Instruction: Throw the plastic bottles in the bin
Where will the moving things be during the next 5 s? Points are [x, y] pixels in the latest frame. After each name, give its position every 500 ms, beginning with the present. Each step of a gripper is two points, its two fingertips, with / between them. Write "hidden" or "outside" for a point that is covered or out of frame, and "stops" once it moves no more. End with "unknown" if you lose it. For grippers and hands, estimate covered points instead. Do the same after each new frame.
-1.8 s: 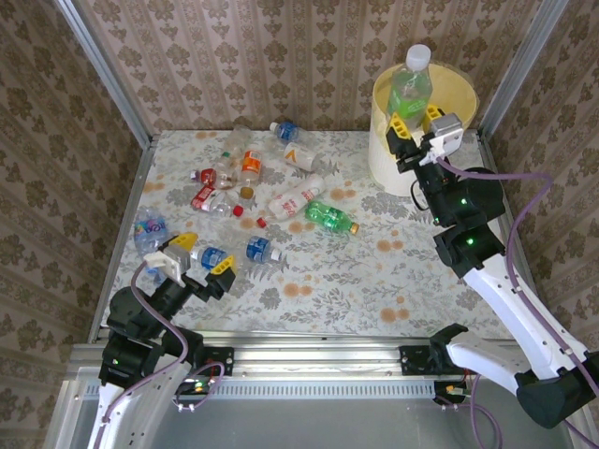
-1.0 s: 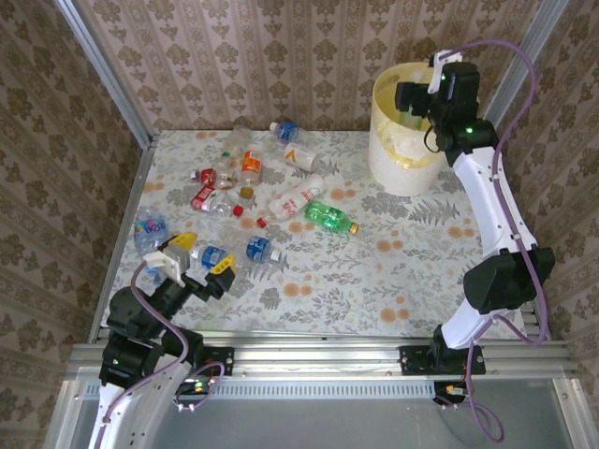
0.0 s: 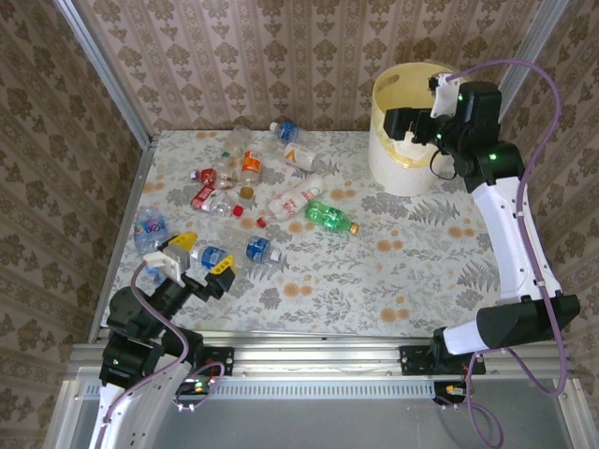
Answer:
green bottle with yellow cap: [329, 217] [329, 217] [329, 217] [329, 218] [329, 218] [328, 220] [330, 218] [328, 210] [323, 212] [315, 208] [307, 203]
robot's left gripper: [197, 235]/[231, 254] [197, 235]/[231, 254] [198, 235]/[231, 255] [198, 235]/[231, 255] [198, 233]/[231, 250] [219, 218]/[247, 225] [256, 216]/[283, 220] [287, 210]/[309, 211] [305, 208]/[324, 209] [314, 203]/[325, 203] [314, 202]/[325, 204]
robot's right gripper: [390, 114]/[425, 113] [349, 174]/[378, 164] [329, 220]/[353, 204] [331, 229]/[353, 213] [331, 231]/[347, 218] [331, 230]/[343, 221] [335, 233]/[347, 226] [332, 225]/[344, 219] [330, 230]/[341, 224] [328, 236]/[339, 229] [327, 233]/[346, 221]

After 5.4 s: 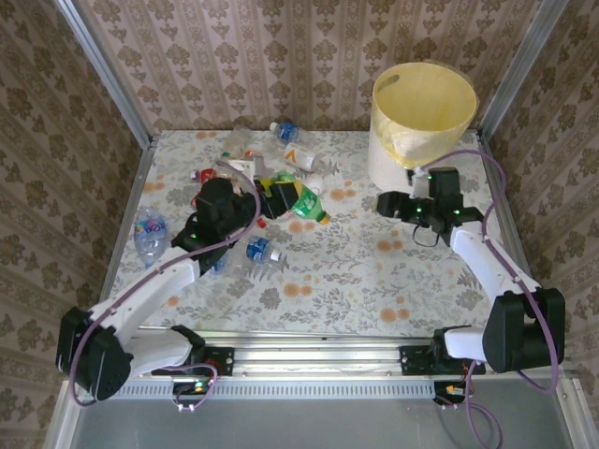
green bottle with yellow cap: [300, 198] [285, 181] [269, 164] [261, 153] [265, 143] [275, 116] [286, 104] [285, 55] hidden hidden hidden
white bin with yellow liner: [418, 128] [418, 126] [417, 125] [409, 122] [385, 121] [354, 125] [340, 127] stops
white-labelled bottle with red cap: [294, 199] [294, 199] [294, 199] [294, 199] [294, 199] [294, 199] [283, 207] stops
bottle with white and orange label: [295, 154] [295, 154] [295, 154] [295, 154] [293, 154] [287, 154] [271, 159] [273, 158] [277, 158] [280, 157] [282, 157]
robot's left gripper: [285, 181]/[299, 184] [260, 160]/[277, 168] [256, 147]/[275, 158] [242, 136]/[264, 149] [240, 129]/[263, 144] [259, 96]/[284, 111] [262, 87]/[292, 108] [267, 36]/[294, 51] [253, 48]/[291, 62] [179, 122]/[222, 133] [215, 189]/[252, 199]
robot's right gripper: [377, 203]/[395, 206] [438, 187]/[447, 196] [455, 155]/[464, 164] [460, 120]/[470, 131] [425, 125]/[433, 134] [392, 139]/[400, 146] [379, 157]/[389, 161] [385, 163]/[397, 166] [385, 171]/[399, 173] [378, 180]/[393, 183] [353, 211]/[374, 217]

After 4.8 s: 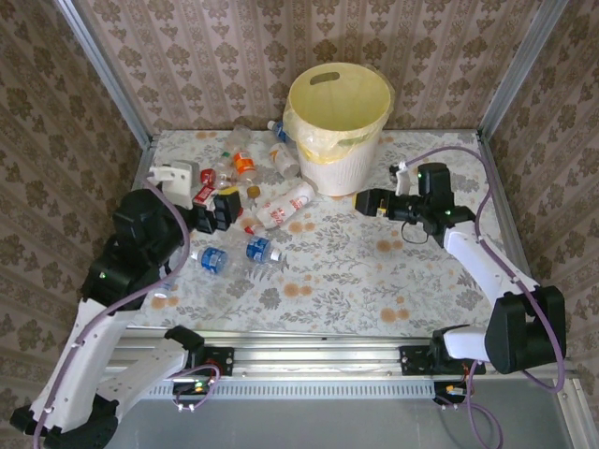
white-labelled bottle with red cap: [283, 207] [283, 207] [283, 207] [283, 207] [282, 204] [280, 206] [282, 208] [278, 208] [273, 207] [270, 200] [290, 125]
clear bottle with blue label: [251, 247] [251, 247] [251, 247] [251, 247] [251, 247] [254, 251] [250, 264] [260, 266] [273, 265] [285, 264] [285, 264]
robot's left gripper: [195, 180]/[235, 188] [248, 202]/[279, 215] [273, 200]/[298, 219] [274, 194]/[298, 213] [275, 199]/[289, 210] [277, 199]/[285, 204] [277, 200]/[282, 204] [277, 199]/[281, 200] [265, 196]/[268, 197] [255, 193]/[259, 193] [273, 43]/[306, 45]
robot's right gripper: [355, 200]/[375, 202] [356, 209]/[377, 213] [360, 211]/[382, 216] [367, 215]/[389, 221] [368, 216]/[389, 222] [367, 218]/[388, 224] [368, 220]/[388, 226] stops

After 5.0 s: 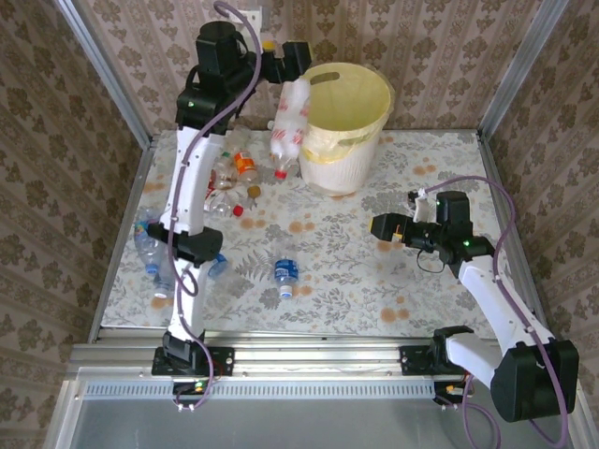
white-labelled bottle with red cap: [290, 125] [222, 209] [197, 225] [194, 225] [195, 225] [196, 224] [198, 219] [197, 191] [257, 164] [317, 137] hidden
clear bottle with blue label: [285, 264] [275, 265] [268, 265] [273, 265] stops
clear bottle with blue label: [220, 269] [221, 274] [213, 285] stops
clear bottle with orange label: [245, 168] [245, 168] [250, 168] [255, 167] stops
robot's left gripper: [273, 45]/[306, 46] [225, 142]/[261, 141] [173, 226]/[211, 219] [177, 242]/[204, 225] [192, 243]/[211, 226] [200, 235]/[210, 224] [201, 232]/[205, 228] [200, 215]/[205, 212] [243, 113]/[248, 112] [286, 68]/[311, 59] [207, 145]/[240, 146]

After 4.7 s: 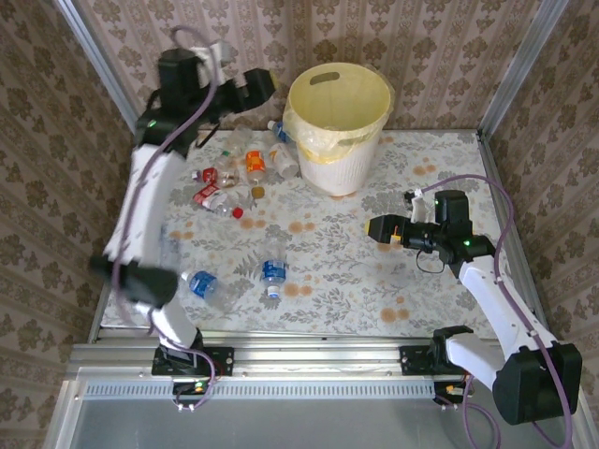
white bin with yellow liner: [339, 127] [339, 127] [339, 127] [339, 127] [339, 127] [339, 127] [339, 127] [339, 127] [339, 127] [328, 130] [326, 131]
clear bottle with blue label: [273, 265] [273, 265] [273, 265] [273, 265] [275, 264] [270, 241] [263, 202] [263, 155] [297, 73] [329, 114] [337, 121]
robot's left gripper: [247, 90]/[275, 81] [220, 204]/[253, 206] [248, 253]/[279, 257] [261, 260]/[290, 262] [264, 267]/[287, 269] [268, 265]/[285, 266] [261, 206]/[276, 204] [260, 177]/[270, 174] [289, 98]/[299, 93] [291, 99]/[314, 86] [208, 134]/[243, 129]

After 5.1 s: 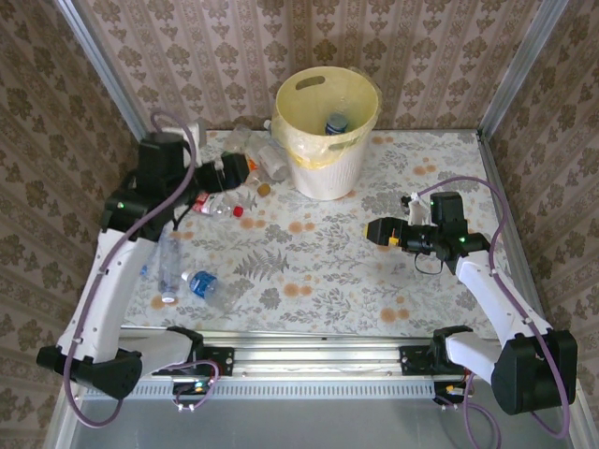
clear bottle with blue label: [338, 119] [314, 124] stops
clear bottle with blue label: [211, 287] [211, 287] [211, 287] [211, 287] [220, 272] [255, 226] [314, 228] [320, 233] [322, 233] [331, 187] [343, 130]
robot's left gripper: [207, 168]/[242, 162] [194, 265]/[225, 248] [200, 307]/[224, 280] [203, 311]/[223, 284] [209, 297]/[221, 284] [255, 239]/[267, 239] [309, 241]/[319, 246] [319, 247]/[327, 253] [321, 249]/[329, 256] [286, 225]/[309, 243] [220, 226]/[250, 227]
robot's right gripper: [365, 231]/[385, 236] [365, 231]/[385, 237] [365, 231]/[385, 237] [364, 231]/[384, 237] [364, 232]/[384, 238] [358, 224]/[375, 228] [328, 244]/[339, 237] [322, 241]/[333, 235] [320, 238]/[326, 234] [327, 210]/[336, 204] [366, 139]/[385, 125]

